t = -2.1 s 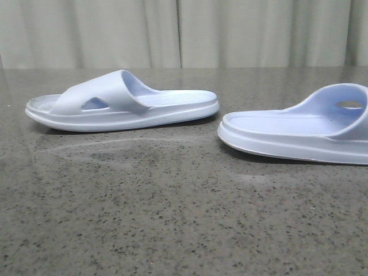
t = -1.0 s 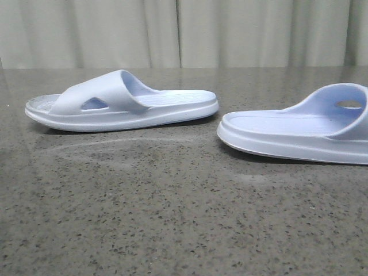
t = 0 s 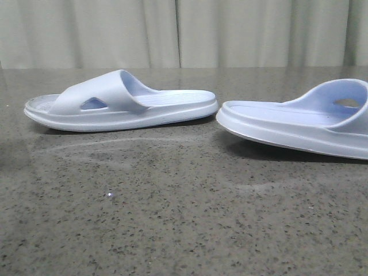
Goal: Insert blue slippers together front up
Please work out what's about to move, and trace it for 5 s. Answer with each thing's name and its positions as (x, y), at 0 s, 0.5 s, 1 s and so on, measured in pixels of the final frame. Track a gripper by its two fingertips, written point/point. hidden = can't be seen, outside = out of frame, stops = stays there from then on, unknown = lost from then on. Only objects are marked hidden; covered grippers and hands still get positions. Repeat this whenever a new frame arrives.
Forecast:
light blue slipper: (122, 106) (122, 106) (122, 106) (120, 102) (108, 81) (97, 61) (92, 58) (102, 42) (104, 37) (118, 42) (122, 52)
light blue slipper: (324, 124) (324, 124) (324, 124) (322, 119) (314, 95) (307, 71) (296, 28) (272, 4) (259, 18) (242, 27) (220, 40)
left gripper: outside outside outside (53, 91)/(33, 111) (36, 64)/(20, 84) (19, 38)/(6, 56) (10, 29)/(0, 48) (18, 24)/(4, 38) (21, 21)/(6, 35) (36, 21)/(19, 33) (43, 22)/(25, 34)
right gripper: outside outside outside outside outside outside outside outside (342, 9)/(355, 22) (328, 23)/(339, 37) (301, 39)/(313, 52)

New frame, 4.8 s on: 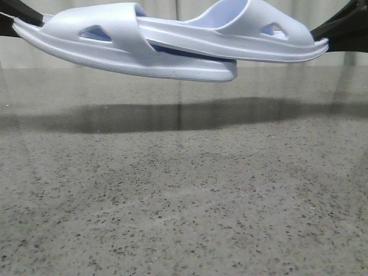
light blue slipper: (123, 47) (119, 60) (116, 73) (113, 79) (104, 79) (113, 93) (123, 103) stops
light blue slipper: (227, 35) (211, 46) (195, 58) (200, 67) (186, 70) (187, 73) (192, 74) stops
left gripper: (42, 21)/(24, 33) (44, 25)/(26, 37) (45, 29)/(27, 41) (39, 33)/(19, 45) (32, 38)/(14, 49) (48, 64)/(26, 79) (58, 61)/(33, 79) outside outside outside outside
right gripper: (311, 35)/(323, 48) (286, 45)/(299, 58) (262, 54)/(275, 68) (288, 39)/(297, 59) (311, 23)/(319, 46) (319, 19)/(326, 42) (331, 20)/(338, 43) outside outside outside outside

